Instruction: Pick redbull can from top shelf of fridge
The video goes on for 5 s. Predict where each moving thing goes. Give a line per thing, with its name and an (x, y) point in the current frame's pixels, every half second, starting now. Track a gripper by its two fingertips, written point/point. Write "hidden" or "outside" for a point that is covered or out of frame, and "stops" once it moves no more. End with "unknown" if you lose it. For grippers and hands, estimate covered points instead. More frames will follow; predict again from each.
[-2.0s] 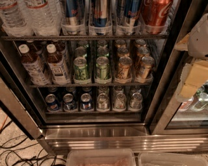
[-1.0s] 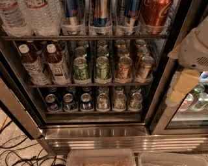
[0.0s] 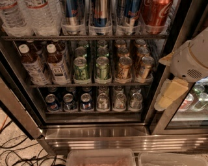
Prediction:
robot gripper: (158, 108)/(160, 61) (153, 109)/(156, 64) (148, 114)/(155, 66) (143, 117)/(153, 65) (143, 116)/(153, 65) (140, 119)/(149, 67) (129, 126)/(137, 72) (122, 129)/(128, 73) (114, 128)/(126, 72) (104, 122)/(123, 69) (94, 115)/(120, 65)

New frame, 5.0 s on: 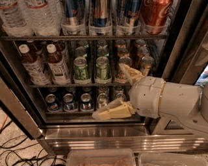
robot gripper: (94, 115)/(120, 65) (89, 109)/(119, 62) (83, 98)/(114, 51) (81, 93)/(113, 43) (79, 89)/(113, 41) (80, 86)/(120, 38) (82, 80)/(129, 35) (90, 74)/(137, 35) (90, 74)/(137, 36) (88, 69)/(137, 37) (86, 67)/(137, 37)

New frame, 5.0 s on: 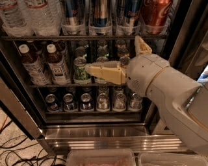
robot gripper: (86, 67)/(137, 37) (87, 63)/(137, 35) (90, 54)/(139, 26) (88, 53)/(138, 27) (89, 53)/(138, 27) (91, 53)/(139, 25) (94, 54)/(140, 24) (102, 45)/(129, 28) (110, 37)/(118, 31) (105, 41)/(122, 29) (98, 46)/(131, 26)

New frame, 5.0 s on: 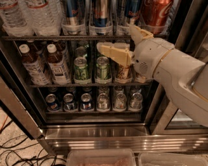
robot gripper: (98, 46)/(131, 26) (103, 42)/(126, 28) (101, 43)/(125, 27) (101, 40)/(125, 25) (101, 37)/(125, 23) (100, 33)/(123, 19) (96, 30)/(118, 16) (91, 27)/(112, 13) (88, 25)/(110, 12) (87, 24)/(108, 11) (87, 22)/(108, 10)

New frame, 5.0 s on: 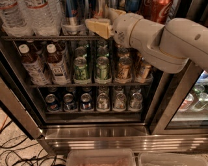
blue and silver Red Bull can: (98, 14) (98, 13) (98, 13) (99, 12) (99, 9) (98, 6) (97, 6) (97, 10) (99, 17) (100, 26) (100, 38)
robot gripper: (87, 22)/(108, 10) (88, 21)/(107, 10) (89, 20)/(106, 10) (90, 18)/(107, 9) (90, 15)/(107, 5) (89, 12)/(106, 2) (87, 12)/(105, 1) (87, 18)/(106, 6) (88, 28)/(107, 15) (89, 38)/(108, 25) (89, 51)/(109, 37)

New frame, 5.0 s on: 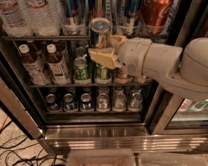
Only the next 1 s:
blue and silver Red Bull can: (100, 38) (98, 51) (97, 63)
robot gripper: (89, 51)/(109, 37) (89, 65)/(107, 49) (89, 77)/(105, 60)

